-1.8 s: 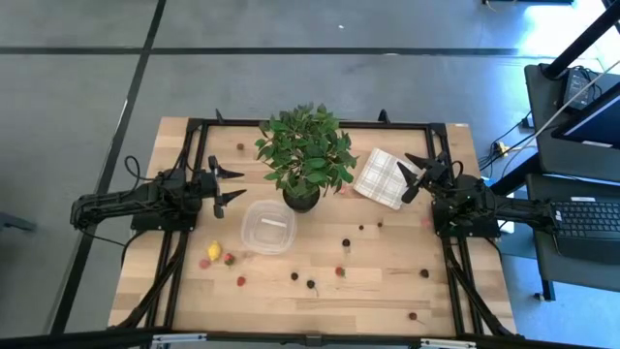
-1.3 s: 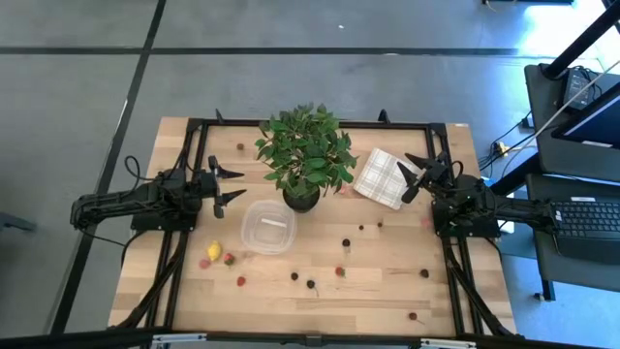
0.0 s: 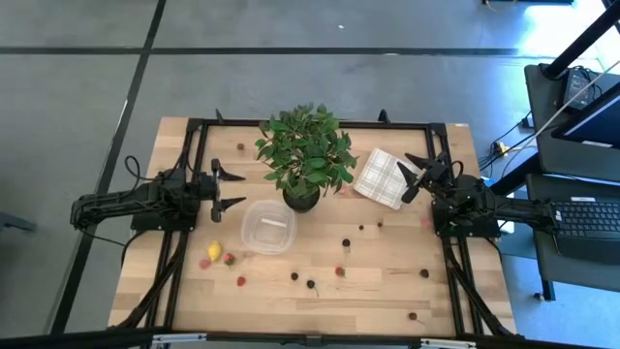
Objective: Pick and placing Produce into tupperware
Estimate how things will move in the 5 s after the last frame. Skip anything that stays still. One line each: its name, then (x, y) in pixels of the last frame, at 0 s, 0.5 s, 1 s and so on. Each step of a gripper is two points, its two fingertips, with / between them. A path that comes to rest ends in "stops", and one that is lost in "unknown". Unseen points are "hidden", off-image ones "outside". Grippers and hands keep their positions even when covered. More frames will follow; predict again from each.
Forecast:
robot's left gripper: (245, 179)/(246, 197) (246, 185)/(244, 204) (245, 181)/(243, 201) (230, 182)/(232, 200) (209, 200)/(216, 217) (204, 220)/(219, 232) (200, 232)/(219, 239) (199, 242)/(218, 248) (206, 248)/(224, 252) stops

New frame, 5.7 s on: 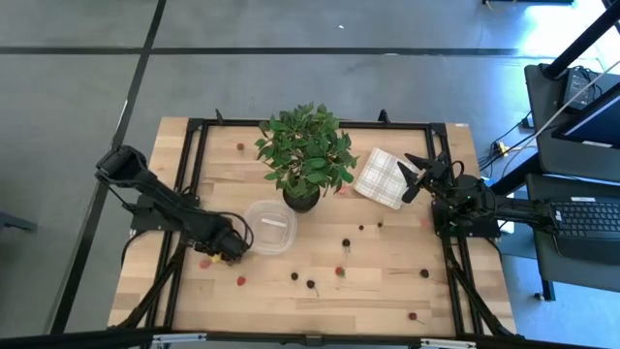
yellow lemon: (216, 254) (221, 250) hidden hidden hidden hidden hidden hidden hidden hidden (269, 238)
robot's left gripper: (213, 252)/(225, 256) (224, 235)/(235, 241) (260, 210)/(270, 217) (266, 219)/(274, 228) (266, 224)/(275, 233) (263, 226)/(272, 235) (264, 225)/(272, 234) (264, 225)/(272, 234) (263, 226)/(272, 237) (261, 222)/(270, 233) (254, 238)/(260, 251)

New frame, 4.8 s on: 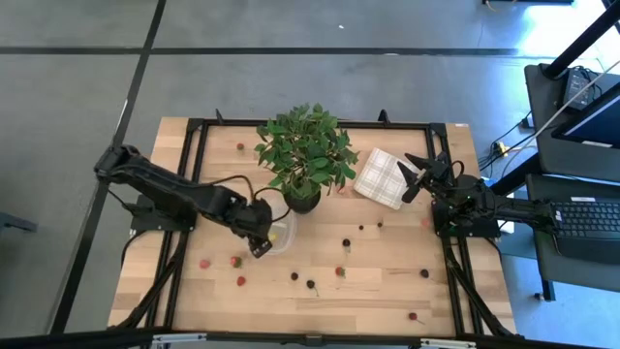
robot's left gripper: (258, 230)/(265, 242) (250, 253)/(254, 267) (237, 258)/(245, 271) (234, 259)/(238, 274) (233, 252)/(237, 267) (235, 255)/(239, 269) stops

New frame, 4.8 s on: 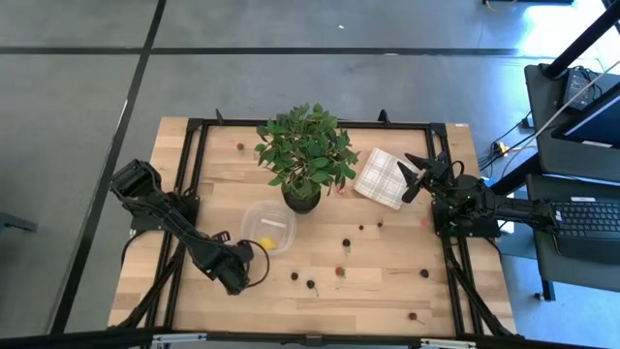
robot's left gripper: (237, 260)/(238, 265) (235, 255)/(240, 266) (236, 256)/(242, 266) (237, 255)/(244, 264) (235, 254)/(244, 265) (235, 251)/(245, 265) (238, 250)/(249, 263) (240, 249)/(251, 262) (241, 252)/(250, 262) (242, 255)/(247, 261) (234, 260)/(239, 267)

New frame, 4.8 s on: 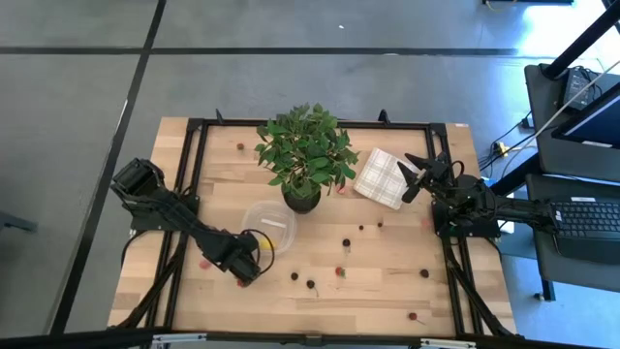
robot's left gripper: (239, 258)/(244, 265) (233, 250)/(239, 257) (254, 221)/(259, 228) (270, 214)/(274, 222) (267, 218)/(271, 225) (266, 220)/(271, 229) (262, 218)/(269, 231) (246, 253)/(255, 265) (240, 267)/(251, 277) (241, 274)/(252, 285) (236, 276)/(248, 287)

